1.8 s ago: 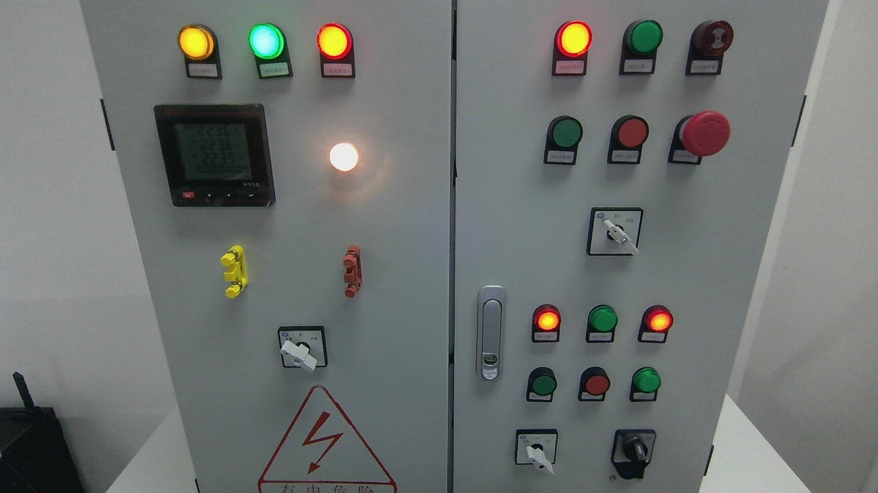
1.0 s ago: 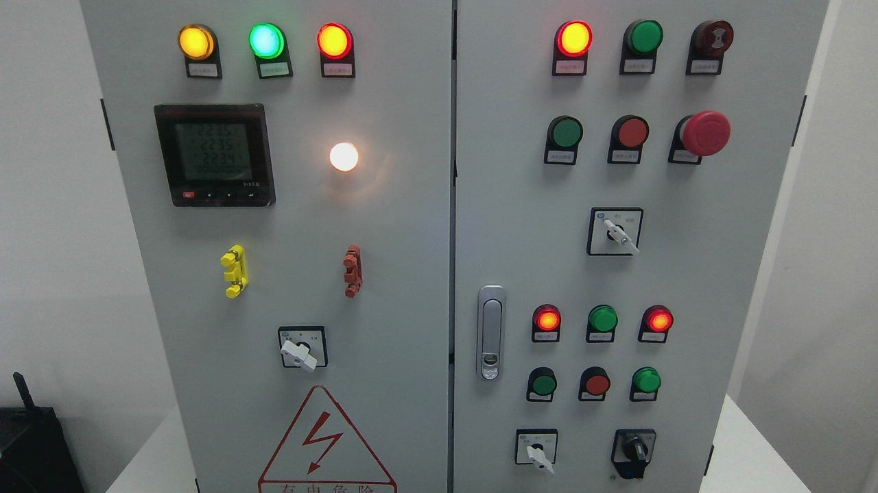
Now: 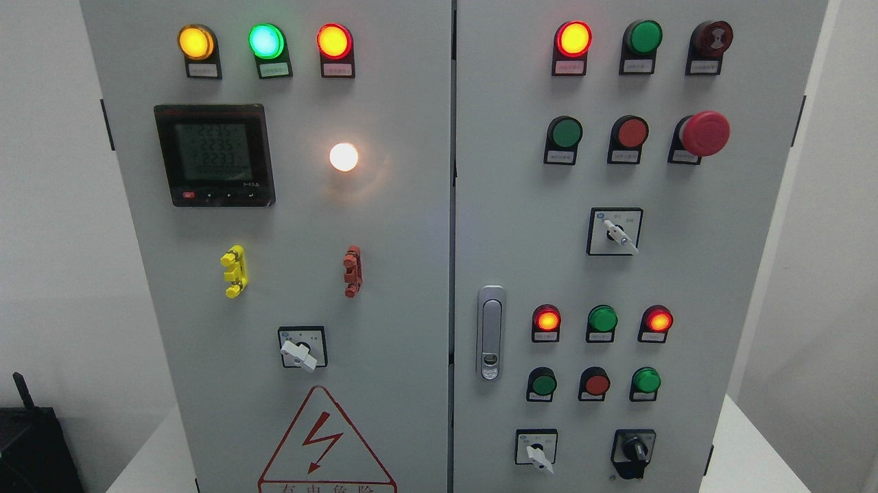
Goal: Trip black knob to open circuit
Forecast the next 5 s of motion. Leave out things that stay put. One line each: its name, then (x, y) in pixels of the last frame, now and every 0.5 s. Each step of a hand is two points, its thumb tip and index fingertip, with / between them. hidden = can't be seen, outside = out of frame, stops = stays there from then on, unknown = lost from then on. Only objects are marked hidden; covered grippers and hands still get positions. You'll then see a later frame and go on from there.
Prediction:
right robot hand: outside outside outside outside outside outside (661, 492)/(661, 490) (661, 492)/(661, 478) (656, 492)/(655, 469) (650, 492)/(649, 468) (646, 492)/(644, 470)

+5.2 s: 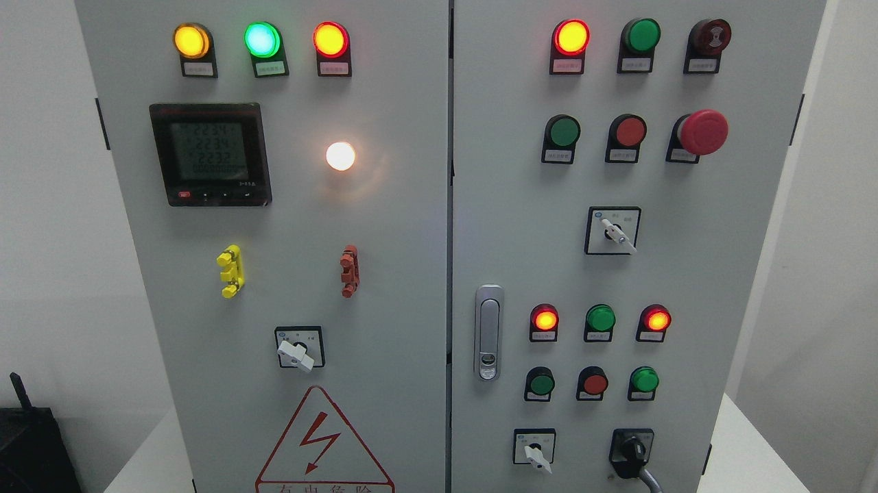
right robot hand: (643, 492)/(642, 471) (637, 492)/(635, 471) (633, 492)/(632, 471) (632, 492)/(631, 470) (631, 492)/(629, 470) (630, 492)/(628, 470) (632, 492)/(629, 471) (636, 492)/(633, 471) (643, 492)/(640, 472) (654, 492)/(651, 475) (665, 492)/(664, 481)

